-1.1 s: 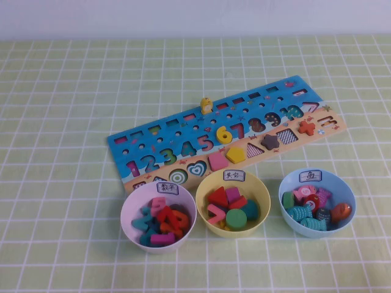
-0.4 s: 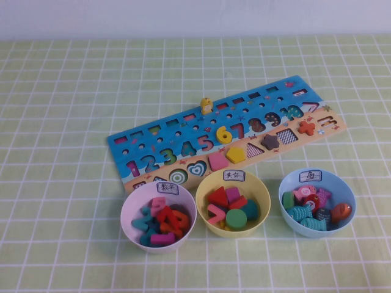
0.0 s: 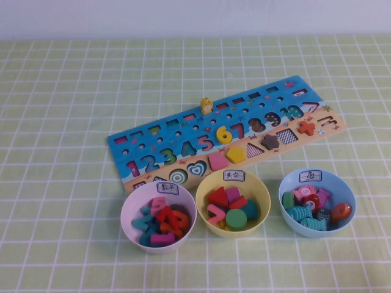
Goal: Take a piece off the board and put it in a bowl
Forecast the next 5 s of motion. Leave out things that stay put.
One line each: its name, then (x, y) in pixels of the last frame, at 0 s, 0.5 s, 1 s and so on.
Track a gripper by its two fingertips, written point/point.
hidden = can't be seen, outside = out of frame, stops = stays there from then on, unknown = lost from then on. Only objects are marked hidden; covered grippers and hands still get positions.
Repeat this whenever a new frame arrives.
yellow toy fish: (206, 106) (206, 106) (206, 106) (206, 106) (206, 106) (206, 106) (206, 106) (206, 106) hidden hidden (201, 79)
blue and tan puzzle board: (222, 133) (222, 133) (222, 133) (222, 133) (222, 133) (222, 133) (222, 133) (222, 133) (222, 132) (220, 129) (216, 125)
robot's left gripper: outside outside outside (14, 127)/(14, 127) (128, 102)/(128, 102) (163, 78)/(177, 87) (189, 82)/(213, 94) (197, 97)/(220, 109) (205, 102)/(211, 106) (202, 87)/(208, 90) (202, 71)/(206, 73)

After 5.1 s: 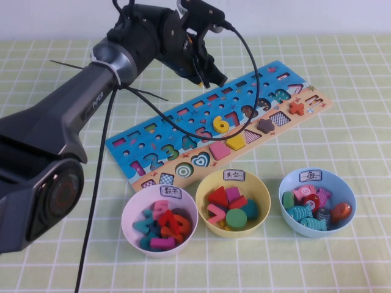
yellow toy fish: (201, 79) (187, 77) hidden hidden hidden hidden hidden (299, 198) stops
robot's left gripper: (202, 71)/(206, 73) (189, 63)/(193, 66) (203, 117)/(207, 121) (302, 159)/(305, 164) (312, 174)/(322, 188) (295, 125)/(298, 130) (210, 93)/(210, 94) (167, 118)/(167, 119) (99, 127)/(100, 127) (18, 199)/(19, 199) outside

